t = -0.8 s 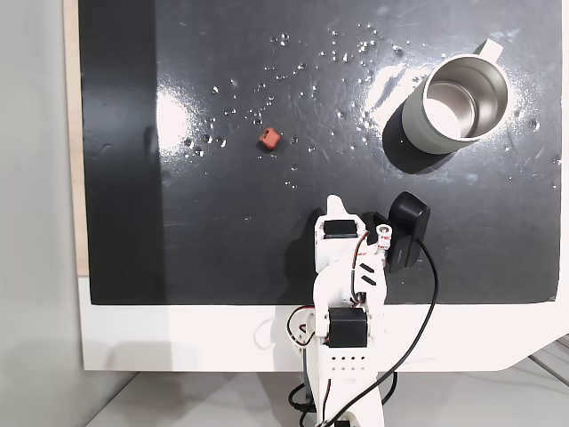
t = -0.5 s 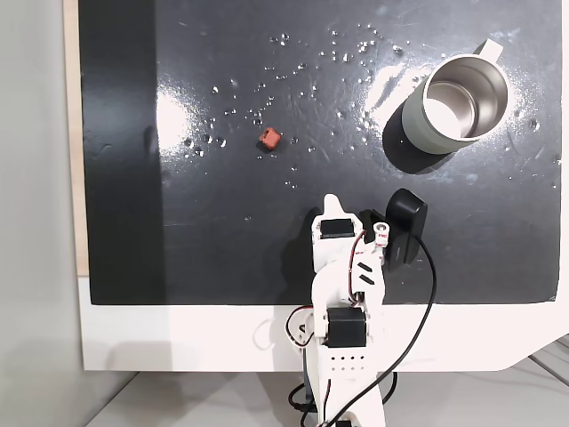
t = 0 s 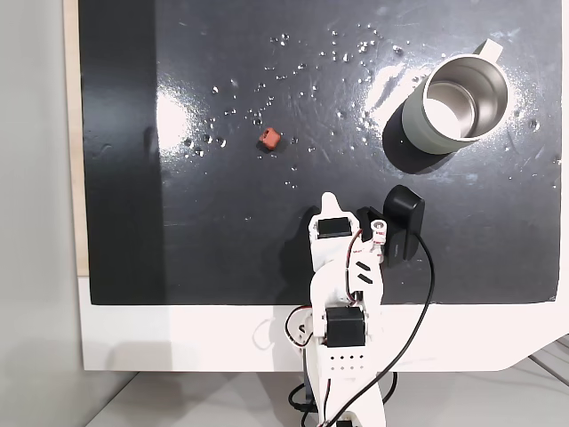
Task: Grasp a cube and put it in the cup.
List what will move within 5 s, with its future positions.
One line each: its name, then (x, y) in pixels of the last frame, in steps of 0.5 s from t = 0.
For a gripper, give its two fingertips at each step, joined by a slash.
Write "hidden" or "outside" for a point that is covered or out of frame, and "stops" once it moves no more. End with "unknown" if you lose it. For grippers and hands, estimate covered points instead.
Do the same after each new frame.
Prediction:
gripper: (339, 197)/(339, 197) (325, 189)/(324, 187) (299, 165)/(299, 165) (284, 139)/(284, 139) (277, 136)/(277, 136) (277, 144)/(270, 128) (279, 148)/(263, 113) (290, 150)/(275, 118) (292, 150)/(278, 120) (285, 148)/(276, 131) (284, 149)/(281, 143)

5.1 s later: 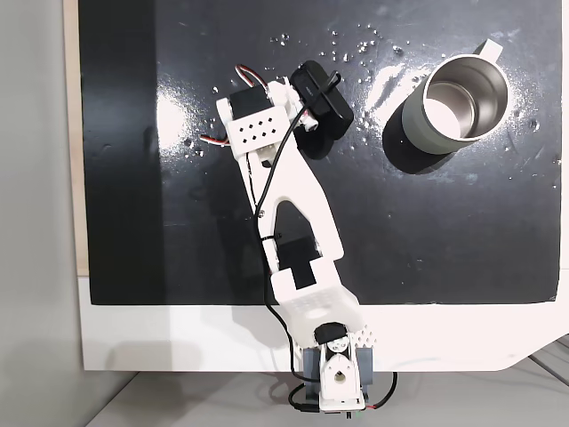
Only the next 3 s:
gripper: (284, 149)/(281, 143) (276, 126)/(273, 119) (285, 114)/(282, 106) (391, 80)/(391, 72) (499, 75)/(501, 67) (489, 100)/(489, 93) (478, 112)/(477, 98)

